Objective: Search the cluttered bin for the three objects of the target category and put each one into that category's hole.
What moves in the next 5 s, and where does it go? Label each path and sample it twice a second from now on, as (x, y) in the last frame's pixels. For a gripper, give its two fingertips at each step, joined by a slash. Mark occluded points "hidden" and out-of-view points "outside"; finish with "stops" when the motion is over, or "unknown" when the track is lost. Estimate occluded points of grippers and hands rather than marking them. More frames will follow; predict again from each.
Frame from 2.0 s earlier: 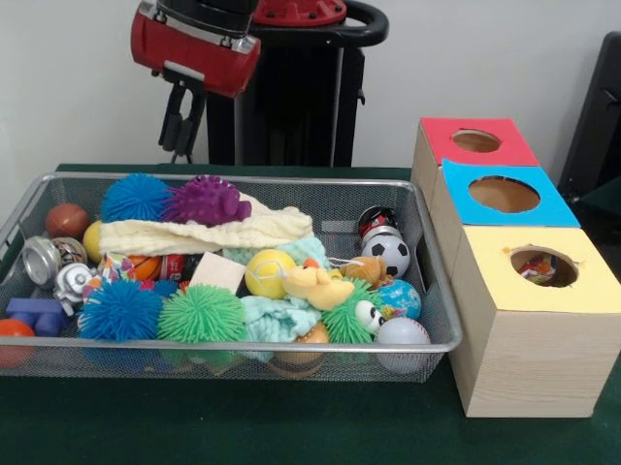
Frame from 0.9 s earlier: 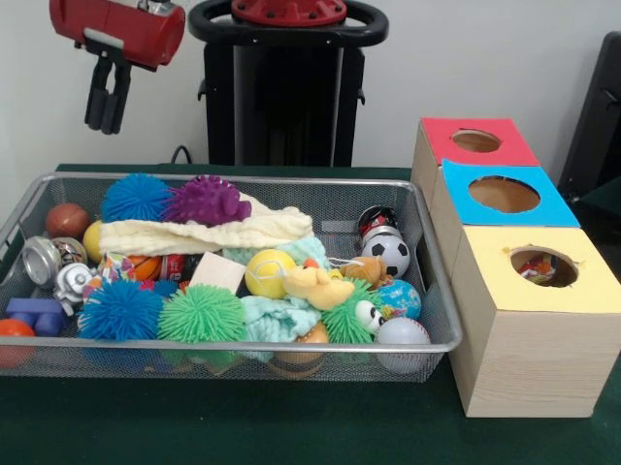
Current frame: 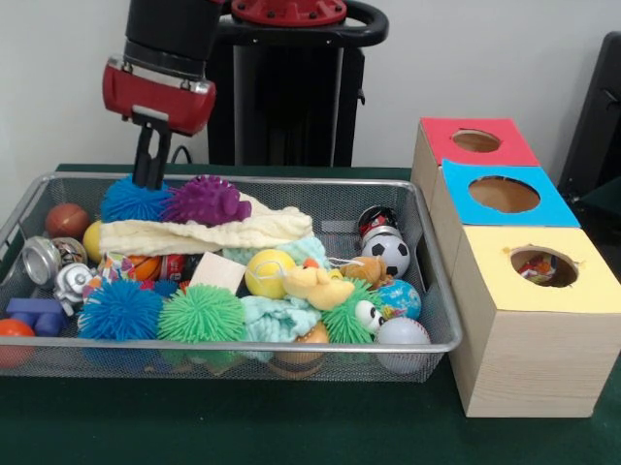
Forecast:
cream cloth: (215, 228) (215, 228) (215, 229) (215, 229) (215, 228) (213, 228) (212, 228) (218, 228) (237, 227) (275, 223) (313, 220)
blue spiky ball: (137, 203) (137, 203) (137, 203) (137, 203) (136, 203) (132, 204) (125, 206) (131, 211) (148, 215) (171, 222) (187, 229)
purple spiky toy: (207, 202) (207, 202) (207, 202) (207, 202) (207, 201) (202, 199) (192, 201) (197, 201) (219, 199) (255, 199) (290, 202)
yellow plush duck: (317, 286) (317, 286) (317, 286) (317, 286) (317, 286) (317, 286) (317, 286) (318, 286) (320, 288) (323, 293) (325, 302)
gripper: (142, 189)/(142, 189) (174, 221)/(174, 221) (182, 225)/(182, 225) (197, 227)/(162, 220) (185, 220)/(151, 212) (166, 221)/(135, 211) (141, 236)/(110, 225) (137, 246)/(106, 238) (176, 251)/(143, 248) (220, 248)/(187, 249) (277, 259)/(244, 262)

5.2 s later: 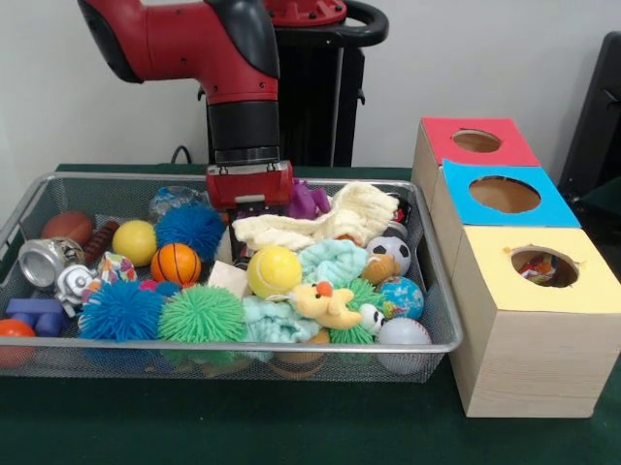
cream cloth: (323, 220) (334, 218) (337, 219) (314, 220) (292, 217) (262, 218) (233, 219) (213, 212) (193, 208) (194, 215) (230, 223)
purple spiky toy: (298, 203) (307, 206) (304, 207) (291, 201) (278, 199) (262, 202) (247, 202) (237, 202) (231, 201) stops
yellow tennis ball: (275, 273) (278, 278) (281, 282) (281, 288) stops
yellow plush duck: (325, 304) (327, 313) (335, 327) stops
gripper: (277, 260)/(245, 263) (271, 265)/(271, 265) (271, 260)/(271, 260) (265, 236)/(265, 236) (220, 211)/(220, 211) (179, 196)/(178, 196) (144, 186)/(144, 186) (126, 175)/(125, 175) (100, 166)/(100, 166) (117, 176)/(117, 176) (233, 200)/(233, 200)

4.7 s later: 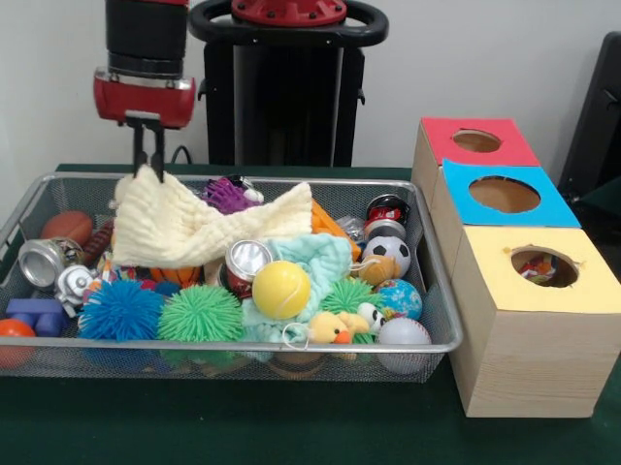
polka-dot crumpled paper: (111, 274) (111, 274) (111, 274) (111, 274) (111, 274) (111, 274) (111, 274) (111, 274) (110, 276) (90, 271) (74, 267)
cream cloth: (200, 221) (250, 224) (255, 232) (254, 238) stops
gripper: (139, 183)/(139, 183) (275, 203)/(275, 203) (315, 204)/(302, 205) (297, 203)/(259, 205) (255, 198)/(215, 198) (153, 189)/(113, 186) (135, 211)/(95, 208) (159, 262)/(120, 262) (153, 284)/(114, 282) (120, 278)/(81, 275) (102, 271)/(63, 267)

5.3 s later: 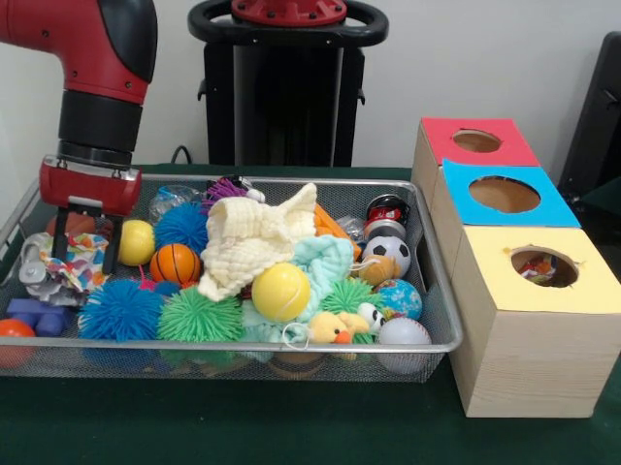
polka-dot crumpled paper: (70, 266) (59, 281) (57, 297) (70, 304) (79, 284) (99, 242) (117, 235) stops
purple toy brick: (37, 316) (41, 318) (43, 311) (45, 294) (49, 289) (58, 282) stops
gripper: (100, 275)/(62, 270) (81, 301)/(41, 294) (74, 324)/(55, 320) (80, 328)/(80, 328) (86, 306)/(86, 306) (110, 243)/(110, 243) (119, 214)/(119, 214) (143, 205)/(143, 205) (166, 207)/(162, 206) (172, 202)/(135, 193) (139, 194)/(103, 183)

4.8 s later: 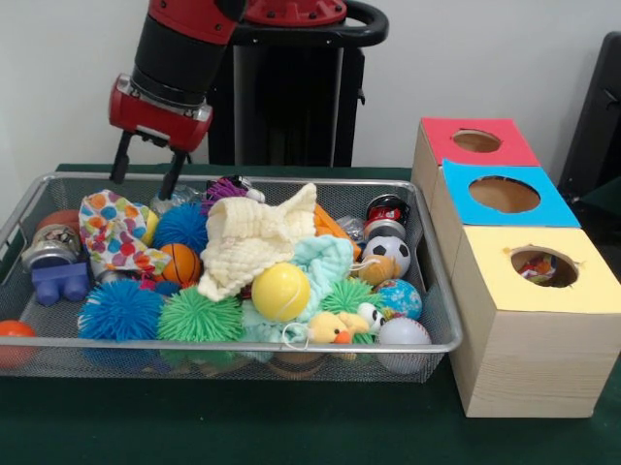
polka-dot crumpled paper: (117, 235) (117, 235) (111, 243) (115, 239) (116, 239) (115, 242) (134, 234) (157, 222) (171, 203) (211, 187) (295, 182)
purple toy brick: (60, 283) (60, 283) (60, 283) (58, 287) (53, 293) (49, 297) stops
gripper: (156, 197)/(120, 187) (120, 202)/(85, 190) (112, 236)/(78, 225) (108, 248)/(75, 239) (96, 251)/(85, 248) (93, 254)/(91, 253) (109, 245)/(106, 245) (131, 235)/(128, 235) (138, 222)/(135, 222) (168, 199)/(165, 199) (253, 198)/(250, 197)

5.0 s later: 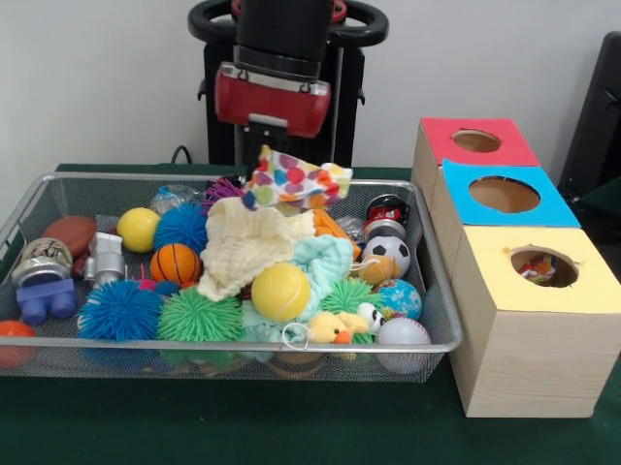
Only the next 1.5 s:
polka-dot crumpled paper: (295, 182) (350, 178) (362, 160) (390, 148)
gripper: (249, 198)/(246, 197) (316, 195)/(313, 195) (322, 174)/(319, 173) (337, 158)/(333, 157)

